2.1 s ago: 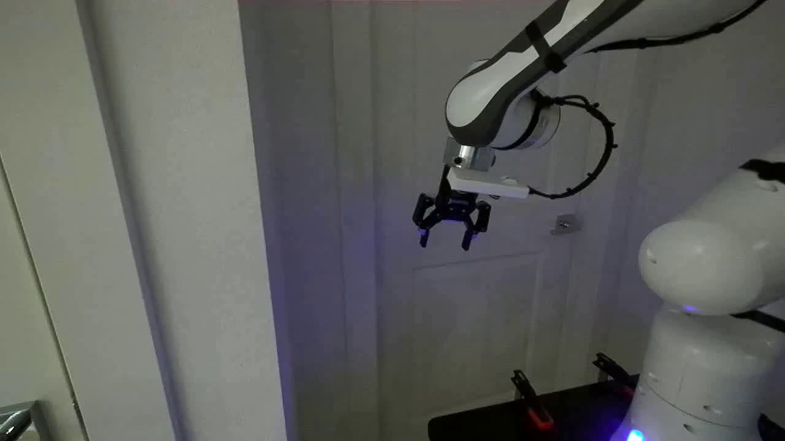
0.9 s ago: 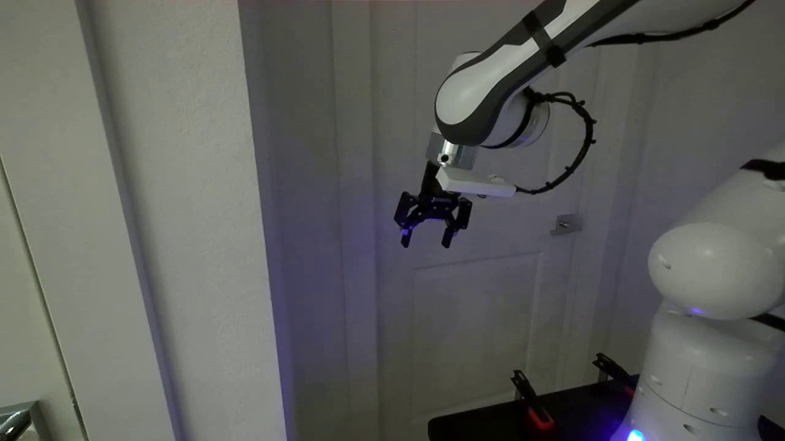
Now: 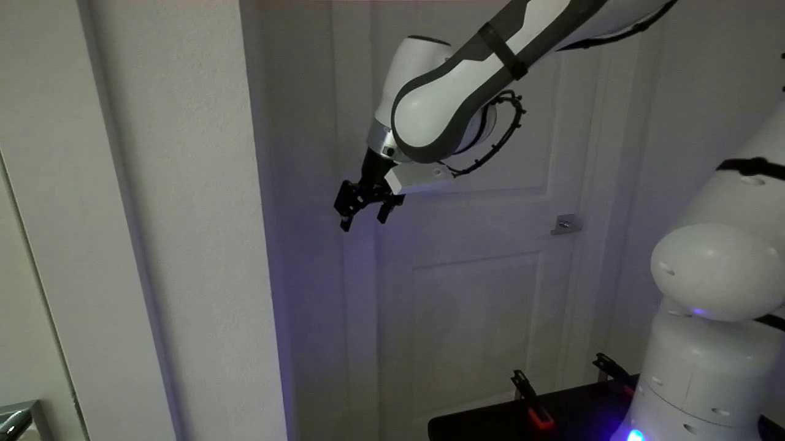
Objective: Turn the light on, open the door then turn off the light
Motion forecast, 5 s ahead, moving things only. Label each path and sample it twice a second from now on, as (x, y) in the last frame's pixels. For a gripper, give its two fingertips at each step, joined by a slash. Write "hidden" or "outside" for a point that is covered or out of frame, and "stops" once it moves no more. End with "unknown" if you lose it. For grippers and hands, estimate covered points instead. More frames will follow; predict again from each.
gripper: (379, 221)/(345, 228) (356, 201)/(323, 210) (337, 180)/(304, 189) (315, 168)/(293, 173) (299, 162)/(298, 162) (290, 161)/(290, 161) (283, 166)/(282, 166) (277, 168)/(277, 168) (280, 168)/(280, 168) (286, 176)/(286, 176) (283, 170)/(282, 170)

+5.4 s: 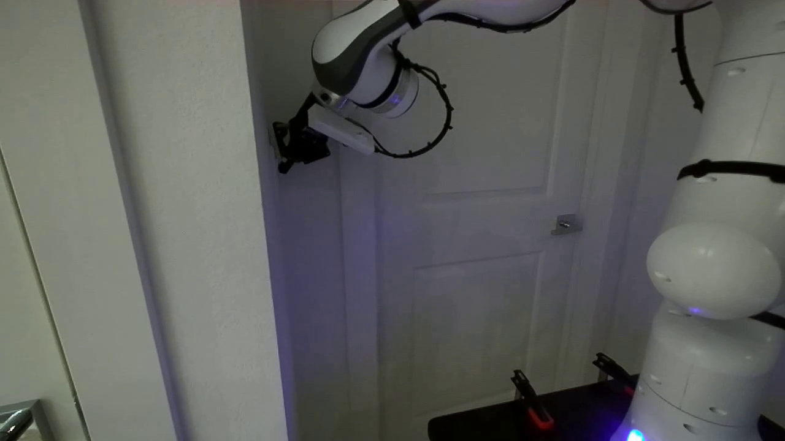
gripper: (282, 170)/(282, 170) (289, 171)/(288, 170) (282, 162)/(282, 162) (280, 162)/(280, 162) (288, 177)/(287, 176) (321, 191)/(298, 181) (354, 196)/(312, 185) (375, 192)/(328, 189) (406, 189)/(362, 195) (451, 184)/(407, 193) (499, 180)/(454, 189)

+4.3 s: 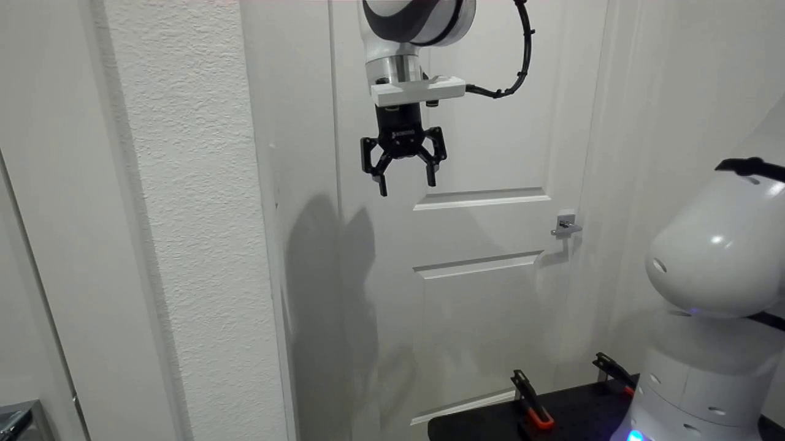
gripper: (429, 187)/(385, 195) (477, 181)/(433, 190) (512, 182)/(466, 191) (512, 182)/(467, 192) (515, 177)/(471, 183) (532, 175)/(491, 177) (549, 181)/(511, 180) (568, 188)/(533, 182) (577, 181)/(544, 175) (593, 184)/(561, 178) (592, 194)/(563, 187)

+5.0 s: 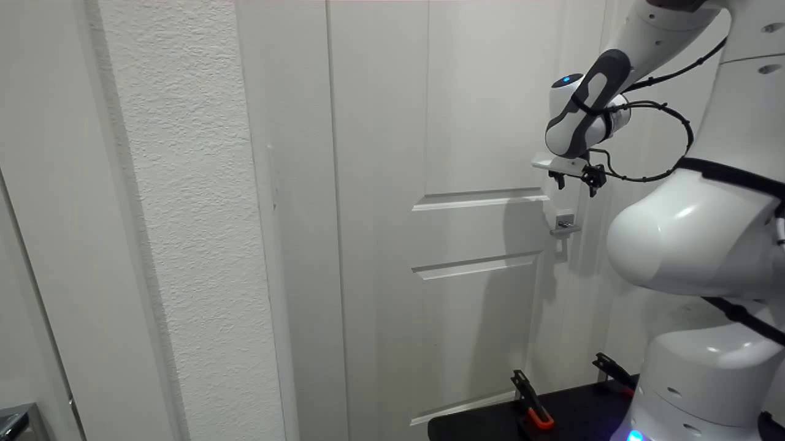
gripper: (592, 194)/(563, 187) (582, 208)/(555, 201) (576, 223)/(550, 216) (578, 234)/(552, 227) (582, 243)/(559, 237) (573, 242)/(565, 239) (571, 243)/(570, 243) (575, 244)/(573, 244) stops

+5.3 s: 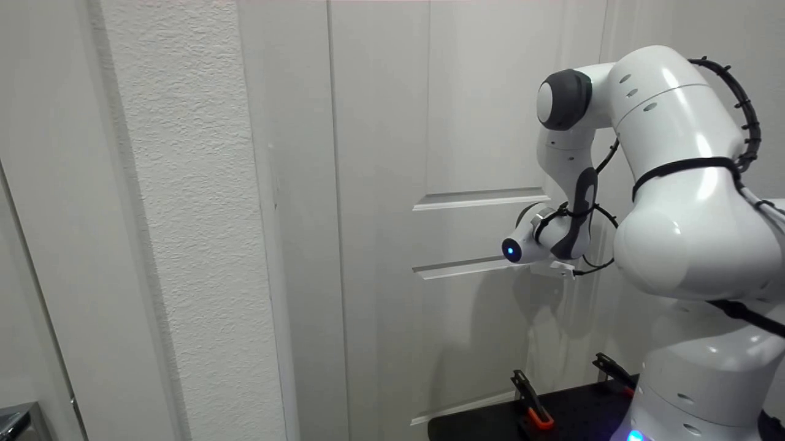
white panelled door: (478, 202) (478, 202) (476, 202) (474, 202) (471, 202) (468, 202) (465, 202) (463, 202) (461, 202) stops
gripper: (578, 240)/(577, 240) (578, 239)/(577, 239) (575, 238)/(574, 238) (571, 235)/(570, 235) (568, 234)/(567, 233) (562, 232)/(560, 231) (554, 229)/(553, 229) (548, 228)/(547, 228) (546, 227)/(545, 227) (544, 227)/(543, 227) (542, 222)/(532, 218)

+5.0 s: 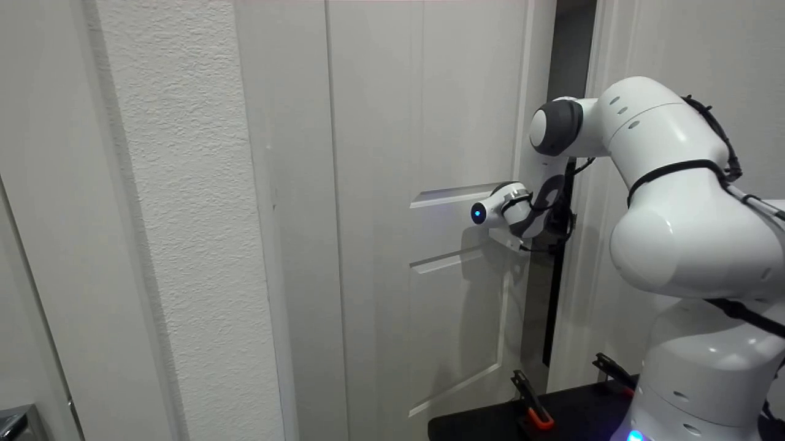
gripper: (542, 222)/(532, 218) (537, 200)/(518, 191) (543, 190)/(524, 181) (548, 178)/(525, 172) (550, 172)/(524, 170) (549, 164)/(519, 165) (553, 158)/(520, 161) (557, 150)/(521, 153) (553, 144)/(516, 145) (528, 146)/(491, 145) (500, 149)/(463, 146)

